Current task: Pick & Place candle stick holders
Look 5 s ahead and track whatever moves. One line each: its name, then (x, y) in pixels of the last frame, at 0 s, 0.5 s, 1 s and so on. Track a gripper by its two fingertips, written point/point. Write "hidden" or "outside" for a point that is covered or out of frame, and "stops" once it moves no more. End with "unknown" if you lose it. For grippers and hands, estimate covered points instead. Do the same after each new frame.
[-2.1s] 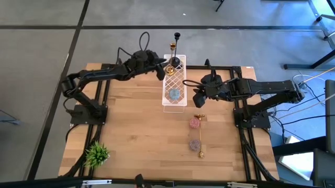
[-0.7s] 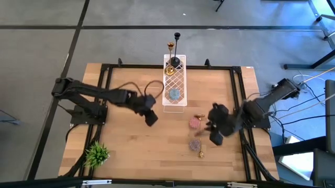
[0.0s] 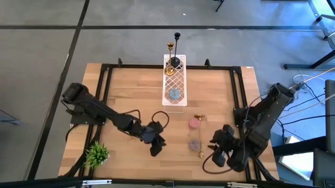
robot's left gripper: (165, 141)/(166, 144) (183, 147)/(183, 150) (191, 143)/(190, 148) (183, 149)/(183, 154) (162, 141)/(163, 144) (151, 152)/(152, 154) (148, 157)/(149, 159) stops
robot's right gripper: (208, 146)/(210, 142) (210, 153)/(212, 149) (212, 151)/(214, 147) (200, 151)/(204, 144) (193, 147)/(200, 139) (190, 149)/(195, 139) (192, 153)/(196, 142) (192, 155)/(196, 144) (184, 151)/(188, 141) (181, 147)/(187, 136) (182, 149)/(189, 138)

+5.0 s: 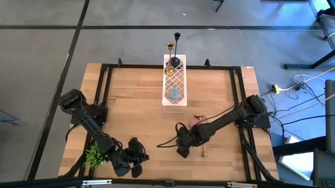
robot's left gripper: (149, 157)/(149, 159) (149, 157)/(149, 159) (149, 157)/(149, 159) (149, 157)/(149, 159) (149, 157)/(149, 158) (149, 153)/(149, 154) (149, 150)/(149, 151) (150, 146)/(151, 147) stops
robot's right gripper: (182, 149)/(189, 138) (182, 148)/(189, 138) (181, 146)/(187, 139) (175, 131)/(182, 123) (175, 96)/(184, 90) (177, 87)/(185, 80) (169, 92)/(173, 82) (166, 93)/(171, 84) stops

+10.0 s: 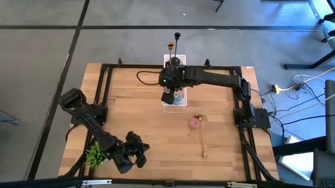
robot's left gripper: (149, 146)/(150, 147) (149, 146)/(150, 147) (150, 145)/(150, 146) (149, 146)/(150, 147) (149, 145)/(149, 147) (149, 145)/(149, 147) (149, 145)/(150, 146) (149, 147)/(149, 148) (148, 153)/(149, 154) stops
robot's right gripper: (164, 94)/(169, 83) (167, 100)/(172, 87) (180, 102)/(181, 100) (182, 105)/(182, 105) (180, 106)/(180, 106) (179, 101)/(179, 101) (178, 100)/(178, 100) (184, 109)/(184, 109) (196, 138)/(196, 138) (216, 157)/(216, 157) (211, 151)/(211, 151)

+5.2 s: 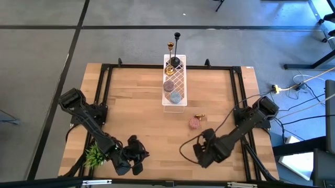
tall gold candlestick holder: (202, 134) (202, 134) (202, 134) (201, 135) (201, 136) (199, 134) (184, 124) (178, 127) (172, 130) (180, 135) (184, 130)
pink patterned candle tin: (194, 123) (194, 123) (194, 123) (191, 125) (182, 129) (170, 134) stops
robot's left gripper: (149, 154)/(149, 155) (149, 154)/(149, 155) (148, 156)/(148, 157) (148, 156)/(148, 157) (148, 156)/(149, 158) (149, 154)/(150, 156) (153, 148)/(153, 150) (161, 155)/(161, 156) (168, 147)/(168, 147) (168, 120)/(168, 120) (168, 119)/(166, 117)
robot's right gripper: (209, 145)/(209, 145) (199, 139)/(206, 137) (199, 142)/(205, 140) (200, 143)/(204, 142) (205, 146)/(205, 146) (202, 145)/(203, 144) (184, 133)/(184, 133) (171, 124)/(171, 123) (176, 114)/(176, 113) (184, 117)/(184, 117) (188, 113)/(188, 113)

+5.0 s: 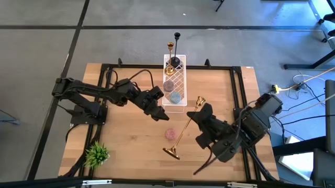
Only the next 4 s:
tall gold candlestick holder: (184, 130) (180, 121) (180, 118) (181, 116) (181, 107) (181, 101) (182, 102) (170, 99) (168, 98)
robot's left gripper: (168, 119)/(166, 117) (173, 130)/(171, 128) (179, 129)/(176, 126) (179, 129)/(178, 129) (182, 122)/(182, 122) (185, 108)/(185, 108) (187, 113)/(187, 114) (177, 110)/(177, 110) (173, 105)/(173, 105)
robot's right gripper: (188, 113)/(188, 113) (185, 106)/(184, 105) (185, 105)/(185, 104) (186, 103)/(186, 103) (183, 97)/(187, 89) (183, 93)/(194, 83) (189, 91)/(196, 86) (197, 140)/(198, 127) (190, 145)/(192, 135)

